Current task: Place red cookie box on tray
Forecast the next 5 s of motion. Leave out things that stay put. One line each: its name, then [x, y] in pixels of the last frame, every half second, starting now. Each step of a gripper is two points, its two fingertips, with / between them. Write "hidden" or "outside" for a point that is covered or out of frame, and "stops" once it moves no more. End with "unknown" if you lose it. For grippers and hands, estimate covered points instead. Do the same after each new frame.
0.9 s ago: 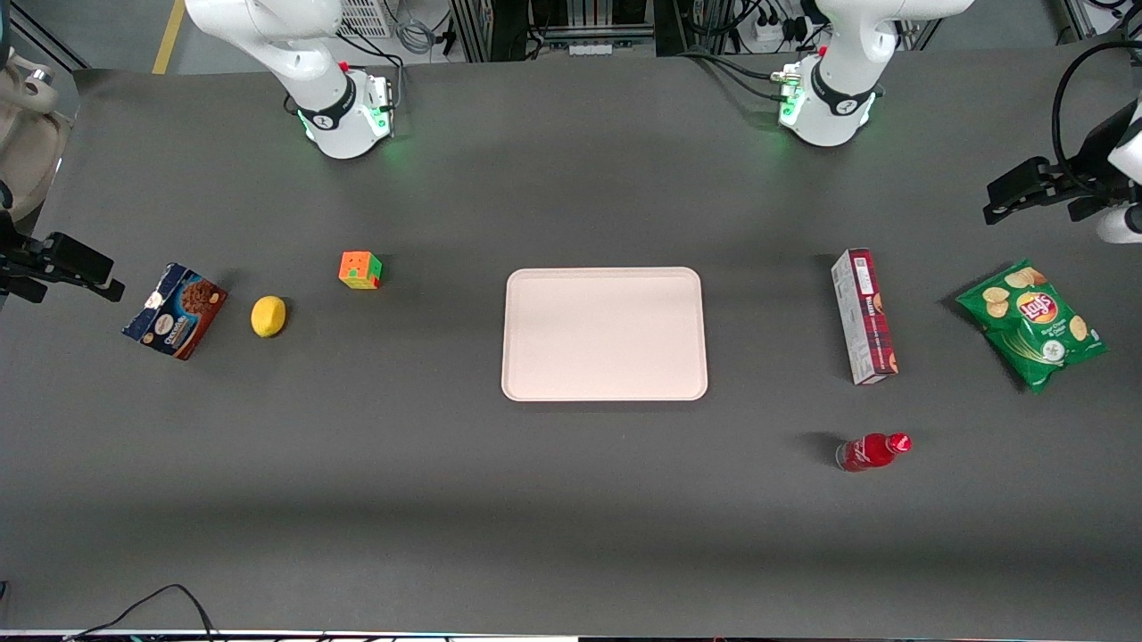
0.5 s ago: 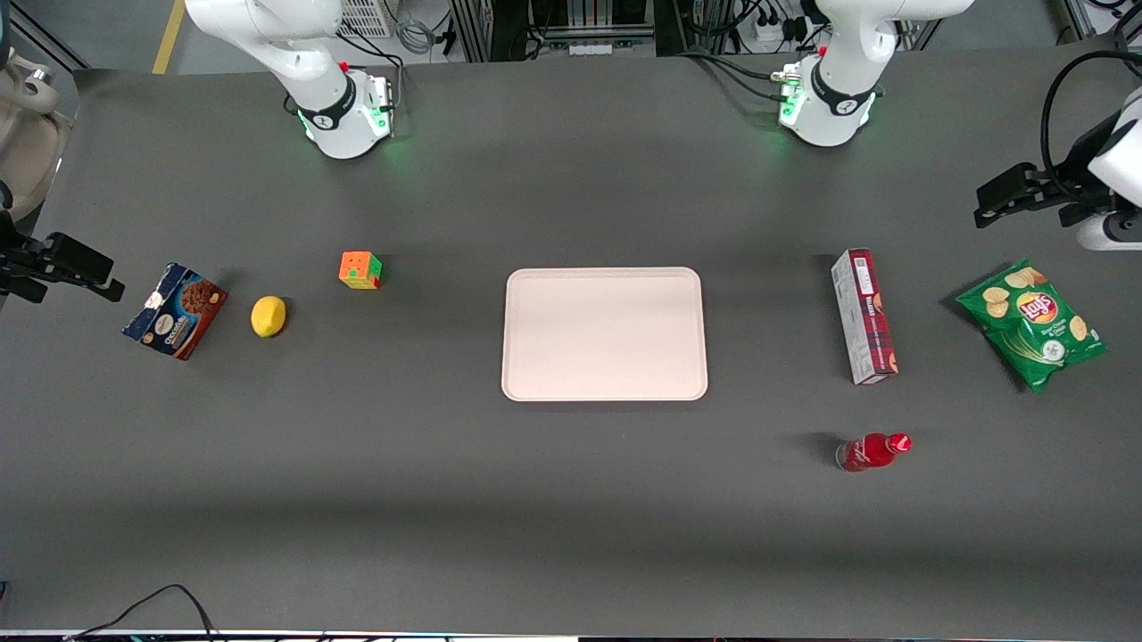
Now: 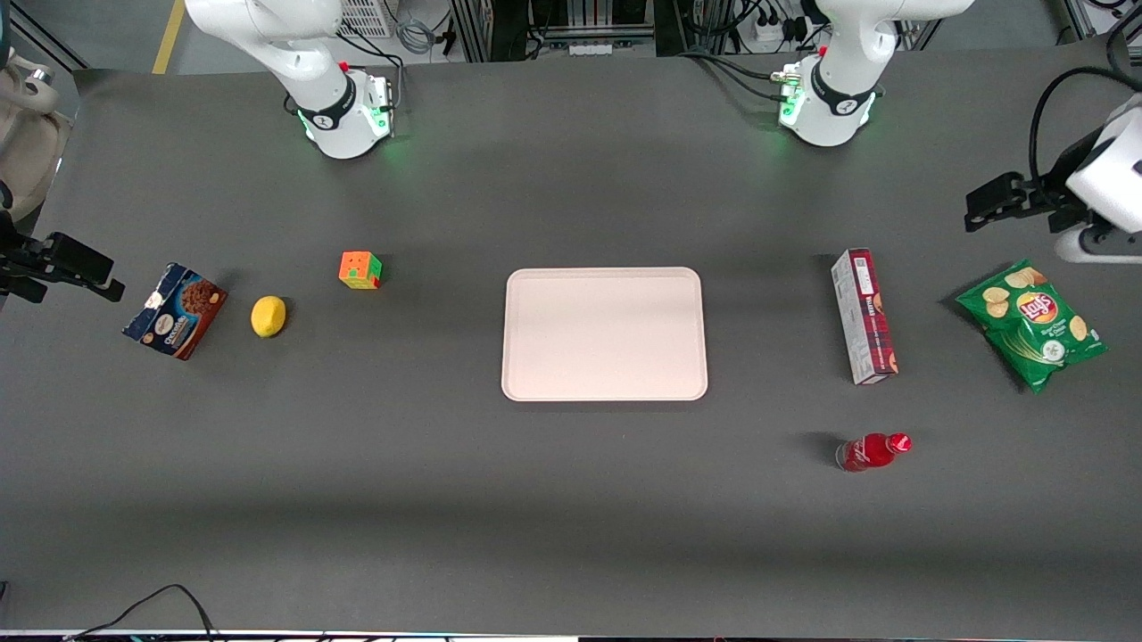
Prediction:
red cookie box: [864, 316] [864, 316] [864, 316] [864, 316] [864, 316] [866, 315] [875, 315] [883, 314] [831, 317] [727, 324] [687, 328]
gripper: [969, 226]/[1046, 225] [925, 270]/[994, 273] [887, 325]/[947, 328] [867, 336]/[921, 339] [848, 323]/[896, 325] [841, 311]/[886, 312] [849, 309]/[866, 309] [859, 309]/[877, 309] [847, 309]/[869, 312] [698, 308]/[721, 308] [663, 332]/[682, 332]

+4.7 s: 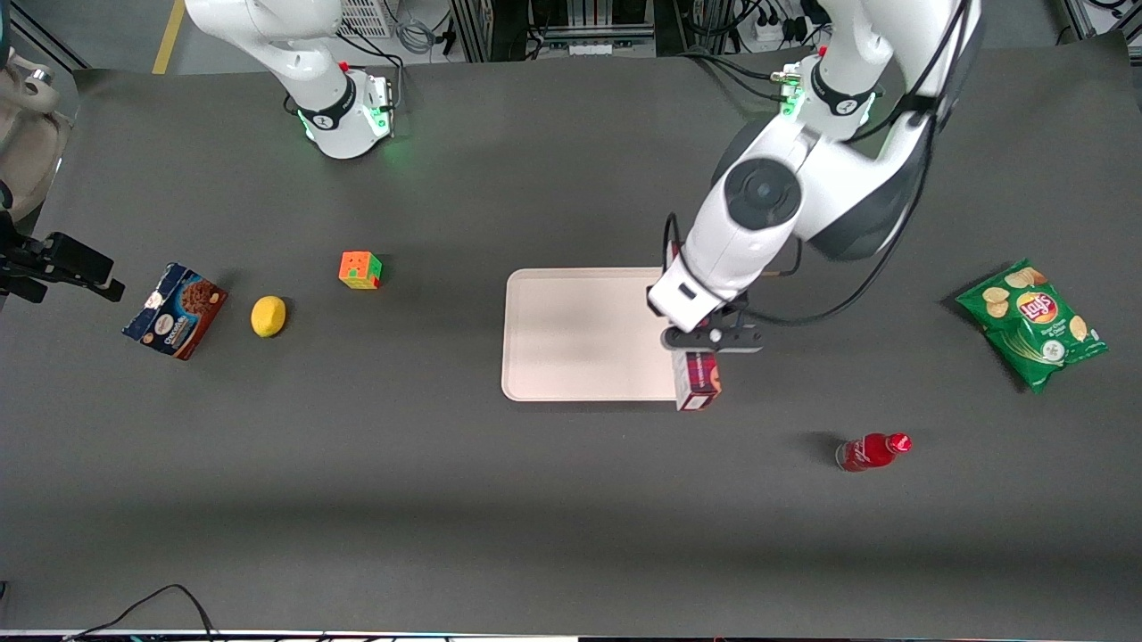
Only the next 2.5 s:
gripper: [674, 320]/[695, 320] [659, 332]/[677, 332] [659, 325]/[676, 324] [653, 324]/[683, 323] [654, 339]/[702, 335] [782, 358]/[835, 359]

